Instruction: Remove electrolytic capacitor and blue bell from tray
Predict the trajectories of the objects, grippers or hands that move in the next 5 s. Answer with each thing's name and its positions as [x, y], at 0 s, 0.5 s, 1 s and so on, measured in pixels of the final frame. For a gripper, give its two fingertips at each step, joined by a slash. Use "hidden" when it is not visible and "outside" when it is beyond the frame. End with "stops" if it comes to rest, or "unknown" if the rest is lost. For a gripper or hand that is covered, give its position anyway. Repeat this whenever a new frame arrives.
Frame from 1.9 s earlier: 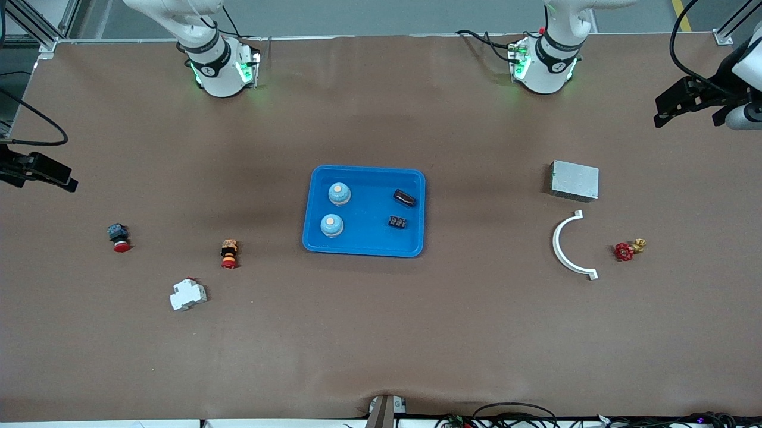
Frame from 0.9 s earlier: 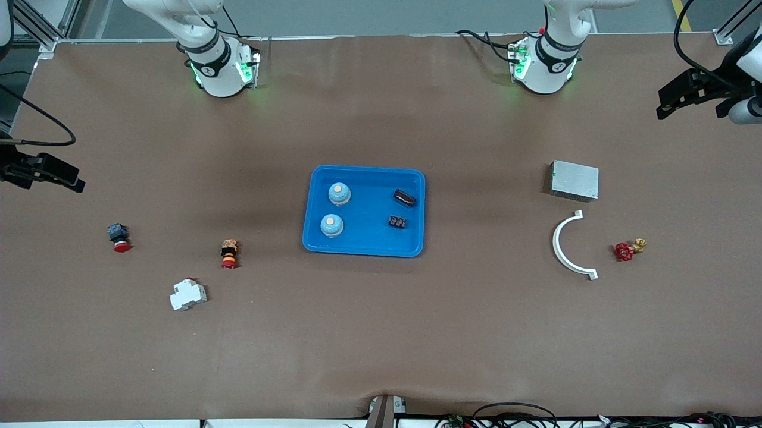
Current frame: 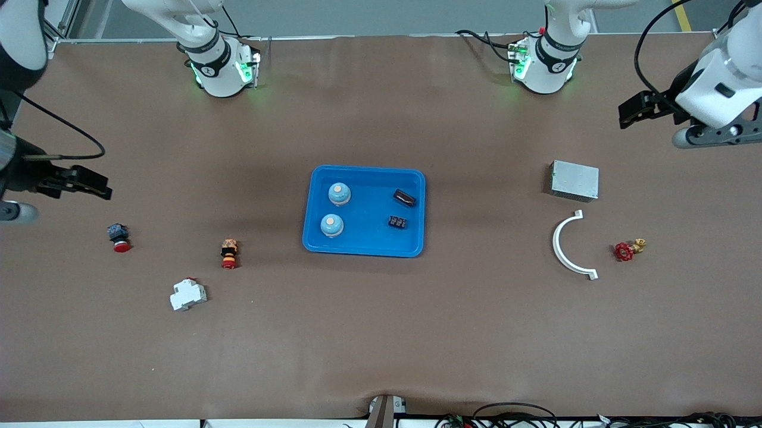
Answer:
blue bell: [339, 193] [339, 193] [339, 193] [339, 193] [339, 193] [339, 193] [339, 193] [339, 193] [339, 193] [334, 193] [284, 199]
black cylindrical capacitor: [405, 197] [405, 197] [405, 197] [405, 197] [405, 197] [406, 198] [407, 199] [427, 205] hidden hidden hidden
robot's left gripper: [623, 124]/[673, 120] [567, 145]/[611, 137] [497, 162]/[533, 149] [440, 182]/[469, 164] [404, 194]/[423, 175] [402, 207]/[413, 190] [401, 203]/[407, 195] [432, 212]/[437, 203] [510, 227]/[515, 216] [570, 236]/[577, 227] [596, 256]/[601, 248]
robot's right gripper: [62, 194]/[109, 195] [115, 211]/[158, 209] [190, 207]/[229, 208] [240, 196]/[275, 200] [279, 183]/[311, 185] [305, 177]/[336, 177] [314, 184]/[344, 183] [320, 189]/[349, 188] [322, 193]/[350, 192] stops

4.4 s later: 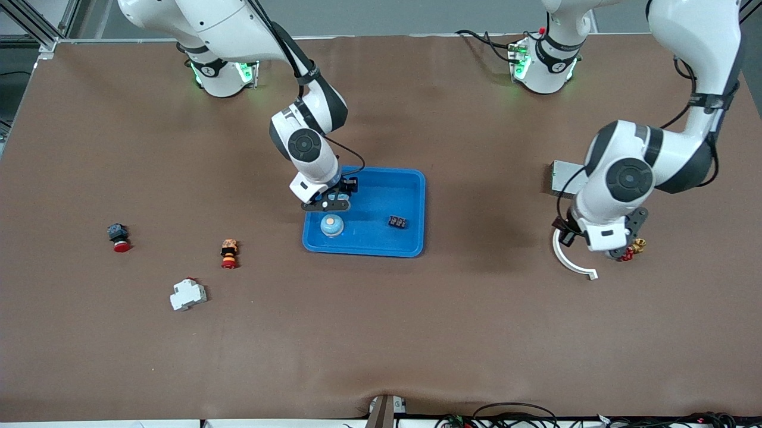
blue bell: [339, 193] [289, 198] [240, 204] [190, 209] [150, 222] [156, 228] [170, 226] [180, 223] [185, 221] stops
robot's left gripper: [566, 235]/[572, 225] [595, 255]/[601, 246] [592, 254]/[598, 247] [592, 243]/[599, 235] [589, 254]/[609, 231] [545, 255]/[570, 232] [459, 243]/[482, 219] [410, 241]/[428, 215] [390, 242]/[406, 217] [384, 235]/[398, 214] [391, 234]/[401, 217]
robot's right gripper: [329, 193]/[349, 193] [328, 191]/[348, 191] [277, 187]/[302, 186] [177, 209]/[203, 201] [127, 230]/[150, 219] [147, 231]/[167, 219] [162, 229]/[181, 218] [171, 227]/[189, 216] [176, 225]/[194, 214] [172, 226]/[196, 211] [157, 209]/[188, 198]

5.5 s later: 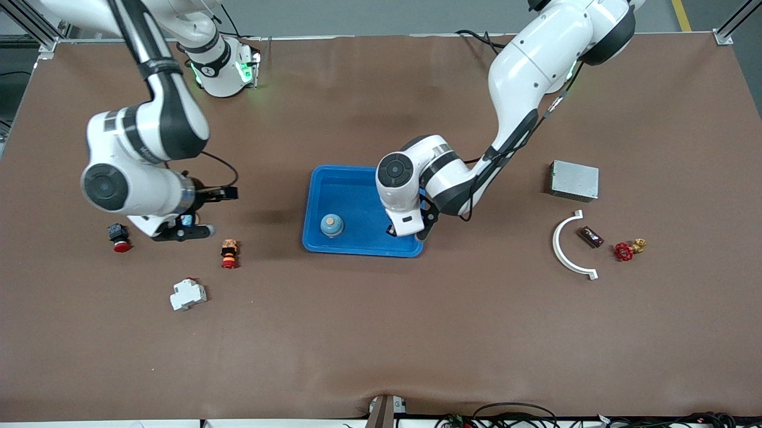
blue bell: [332, 225] [332, 225] [332, 225] [332, 225] [332, 225] [332, 225] [332, 225] [332, 225] [261, 241] [188, 257] [123, 277]
robot's left gripper: [401, 227]/[406, 218] [438, 226]/[445, 216] [513, 224]/[522, 216] [527, 226]/[535, 218] [523, 228]/[531, 221] [528, 232]/[537, 223] [538, 254]/[560, 231] [547, 258]/[573, 234] [564, 258]/[596, 236] [590, 264]/[626, 245] [615, 246]/[656, 229]
robot's right gripper: [200, 198]/[235, 195] [254, 205]/[289, 206] [288, 221]/[321, 222] [299, 228]/[331, 229] [311, 226]/[342, 226] [316, 227]/[346, 226] [320, 228]/[343, 228] [321, 227]/[342, 226] [268, 232]/[293, 226] [160, 262]/[184, 247] [114, 284]/[133, 266]

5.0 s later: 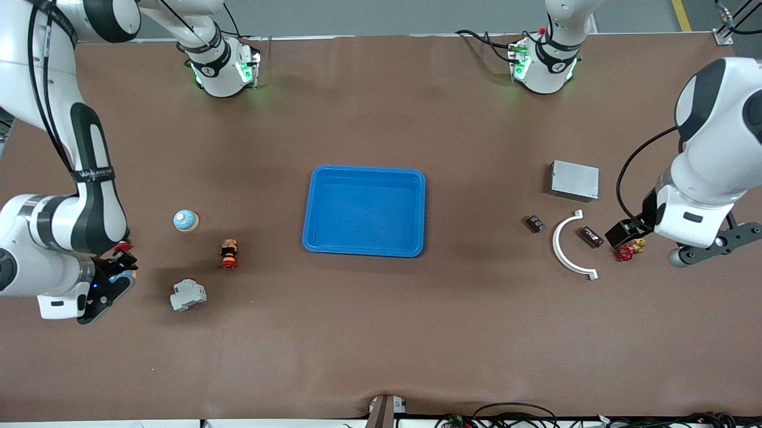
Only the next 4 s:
blue bell: [123, 278] [132, 285] hidden hidden [141, 289] stops
robot's left gripper: [615, 245]/[657, 229] [633, 228]/[679, 218] [650, 171]/[699, 165] [643, 125]/[695, 121] [631, 120]/[683, 117] [624, 112]/[678, 109] [617, 111]/[671, 109] [629, 112]/[683, 109] [647, 117]/[701, 111]
robot's right gripper: [114, 285]/[133, 267] [125, 296]/[142, 278] [131, 302]/[148, 285] [125, 304]/[147, 282] [133, 291]/[158, 269] [122, 238]/[157, 225] [84, 186]/[125, 177] [87, 149]/[129, 148] [37, 146]/[85, 149]

